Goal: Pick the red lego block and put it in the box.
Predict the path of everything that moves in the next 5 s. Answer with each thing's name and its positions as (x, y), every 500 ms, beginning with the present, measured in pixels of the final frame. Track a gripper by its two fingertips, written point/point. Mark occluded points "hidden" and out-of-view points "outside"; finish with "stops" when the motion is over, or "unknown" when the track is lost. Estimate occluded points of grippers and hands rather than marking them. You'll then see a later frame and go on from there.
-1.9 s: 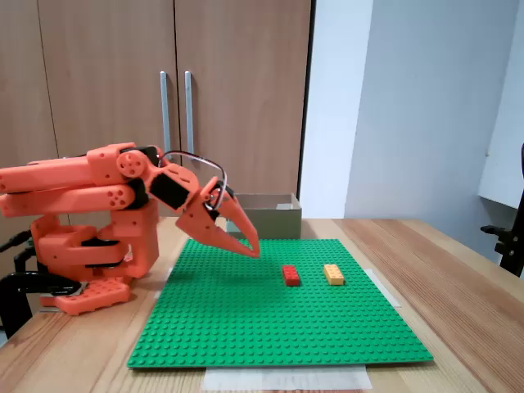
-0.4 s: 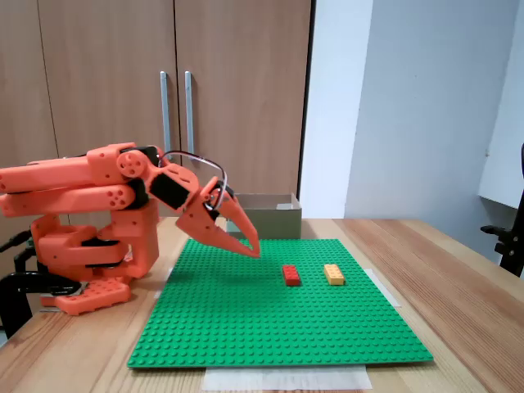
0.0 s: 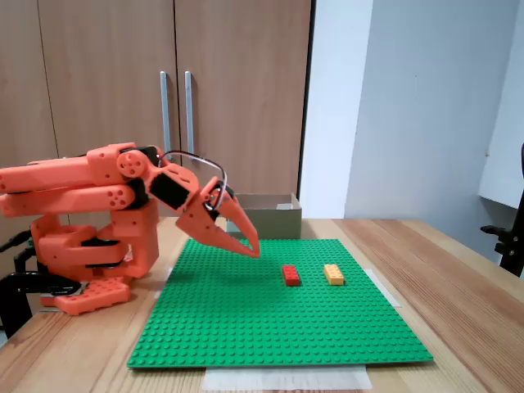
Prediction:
gripper: (253, 270)/(253, 270) (253, 270)/(253, 270) (253, 270)/(253, 270) (253, 270)/(253, 270) (253, 270)/(253, 270) (253, 270)/(253, 270) (253, 270)/(253, 270) (253, 270)/(253, 270) (251, 270)/(251, 270) (252, 244)/(252, 244) (273, 215)/(273, 215)

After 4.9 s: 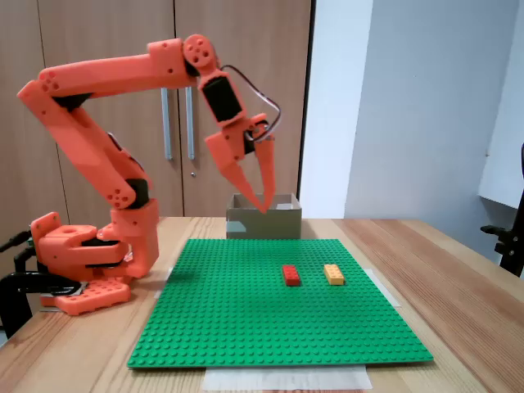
red lego block: (291, 275) (291, 275) (291, 275) (291, 275) (290, 275) (287, 274) (285, 274) (289, 225) (276, 169) (255, 147) (256, 150)
gripper: (268, 214)/(268, 214) (283, 231)/(283, 231) (285, 263)/(295, 262) (274, 273)/(297, 272) (274, 282)/(297, 282) (279, 284)/(296, 284) (278, 283)/(287, 282) (289, 232)/(298, 230) (275, 172)/(281, 167) (253, 151)/(259, 147) (250, 157)/(255, 153)

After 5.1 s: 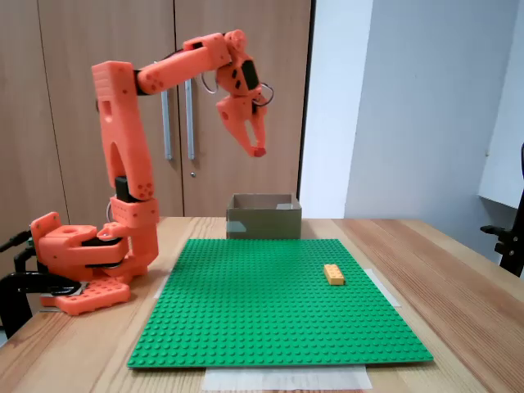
red lego block: (258, 151) (260, 176) hidden hidden hidden hidden hidden hidden hidden hidden hidden
gripper: (254, 157)/(259, 154) (256, 182)/(261, 179) (253, 206)/(258, 204) (258, 227)/(262, 225) (264, 231)/(268, 228) (263, 231)/(269, 227) (267, 207)/(272, 202) (287, 175)/(287, 175) (325, 164)/(325, 164) (309, 171)/(309, 171) (290, 155)/(290, 155)

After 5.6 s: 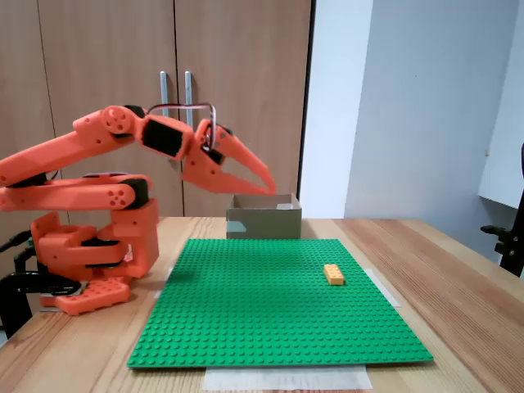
gripper: (277, 191)/(277, 191) (267, 234)/(267, 234) (261, 264)/(261, 263) (253, 271)/(253, 271) stops

